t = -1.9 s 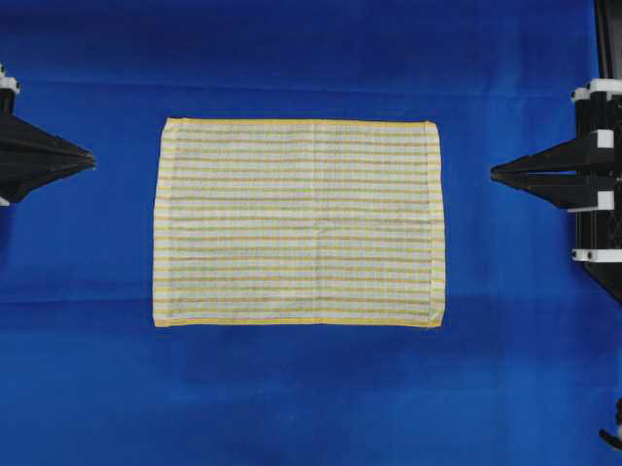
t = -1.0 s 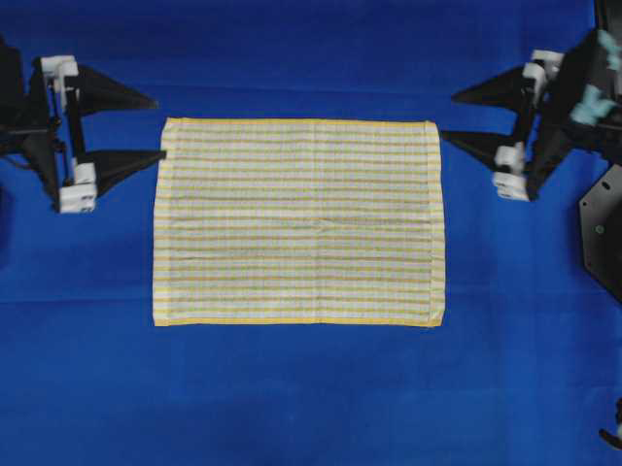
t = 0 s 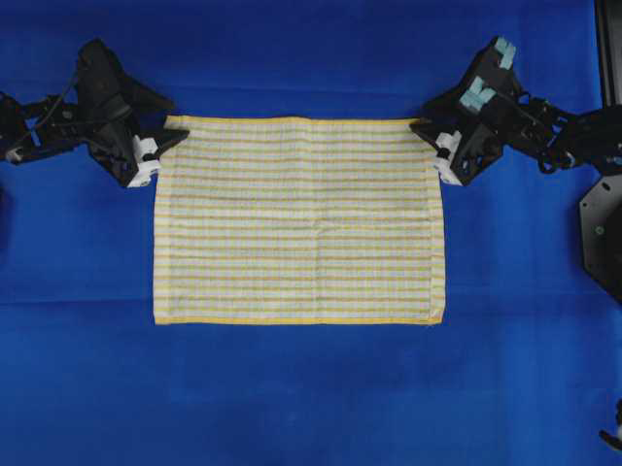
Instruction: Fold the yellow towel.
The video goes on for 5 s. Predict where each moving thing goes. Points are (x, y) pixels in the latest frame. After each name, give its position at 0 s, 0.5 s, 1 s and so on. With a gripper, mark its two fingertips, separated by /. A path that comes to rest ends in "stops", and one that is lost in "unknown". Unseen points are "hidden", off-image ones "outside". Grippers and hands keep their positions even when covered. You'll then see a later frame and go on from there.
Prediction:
yellow checked towel: (299, 221) (298, 213) (298, 208) (298, 230) (298, 250) (297, 261) (297, 262) (297, 264) (297, 264) (297, 264) (296, 241)
robot's left gripper: (171, 108)/(185, 135) (176, 120)/(179, 126) (174, 112)/(177, 118) (184, 174)/(186, 181) (171, 247)/(170, 255) (163, 260)/(163, 268) (173, 256)/(170, 278) (173, 220)/(170, 272) (175, 193)/(180, 241) (172, 200)/(176, 226) (164, 216)/(165, 221)
robot's right gripper: (414, 126)/(433, 103) (422, 115)/(427, 108) (425, 108)/(431, 101) (423, 158)/(427, 151) (425, 236)/(428, 228) (429, 255)/(431, 246) (429, 270)/(434, 241) (425, 267)/(434, 218) (424, 238)/(442, 196) (422, 231)/(437, 198) (426, 216)/(429, 209)

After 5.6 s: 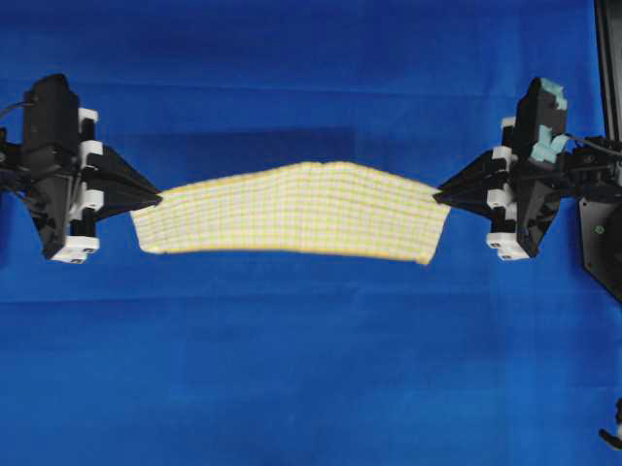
yellow checked towel: (294, 214) (320, 198) (346, 183) (372, 167) (361, 167) (350, 167) (330, 177) (326, 182) (300, 189) stops
robot's left gripper: (158, 195)/(159, 201) (197, 236)/(197, 243) (309, 277)/(309, 283) (373, 294)/(373, 301) (391, 298)/(391, 304) (357, 294)/(357, 300) (311, 294)/(311, 300) (308, 295)/(308, 303) (296, 259)/(297, 311) (256, 163)/(262, 214) (239, 104)/(252, 153)
robot's right gripper: (437, 196)/(439, 188) (422, 122)/(426, 115) (404, 45)/(409, 39) (390, 9)/(395, 3) (385, 7)/(391, 1) (350, 13)/(355, 6) (307, 27)/(312, 20) (298, 41)/(306, 28) (291, 53)/(316, 8) (354, 76)/(379, 27) (373, 117)/(395, 69)

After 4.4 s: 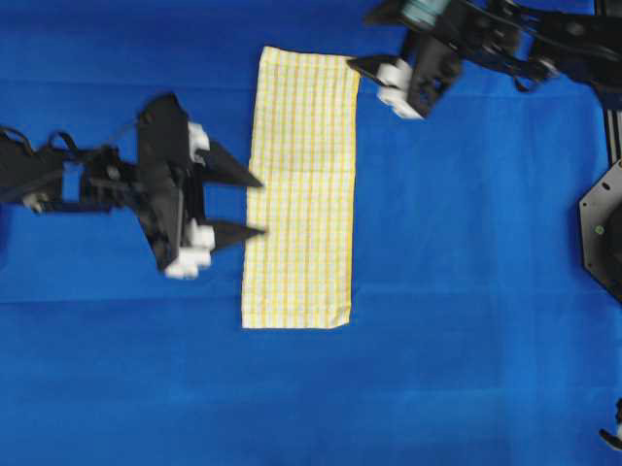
yellow checked towel: (300, 189) (300, 189) (300, 189) (300, 189) (300, 188) (300, 186) (300, 186) (300, 184) (299, 204) (298, 230) (297, 243)
robot's left gripper: (262, 184)/(266, 235) (240, 107)/(252, 156) (241, 71)/(260, 114) (237, 26)/(267, 69) (248, 38)/(277, 77) (268, 64)/(271, 67) (270, 61)/(273, 65) (270, 56)/(272, 60) (259, 109)/(261, 113) (255, 203)/(256, 207) (251, 255)/(252, 260)
robot's right gripper: (344, 64)/(370, 16) (373, 117)/(395, 68) (355, 82)/(383, 43) (341, 65)/(376, 34) (335, 68)/(371, 42) (340, 65)/(347, 60) (337, 60)/(345, 54) (338, 50)/(346, 43) (340, 107)/(346, 99) (332, 196)/(337, 187) (331, 247)/(335, 237)

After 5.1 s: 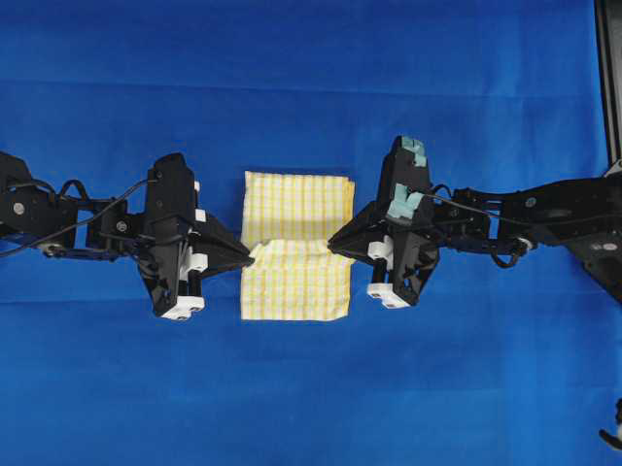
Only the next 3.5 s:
robot's left gripper: (249, 255)/(250, 260) (251, 260)/(251, 264) (252, 255)/(251, 308) (220, 236)/(216, 296) (132, 183)/(118, 254) (72, 153)/(64, 222) (64, 153)/(56, 221) (64, 153)/(57, 221)
robot's right gripper: (331, 247)/(334, 236) (331, 255)/(334, 244) (317, 294)/(329, 245) (361, 280)/(364, 222) (463, 245)/(457, 180) (516, 224)/(512, 163) (513, 219)/(512, 160) (513, 219)/(512, 160)

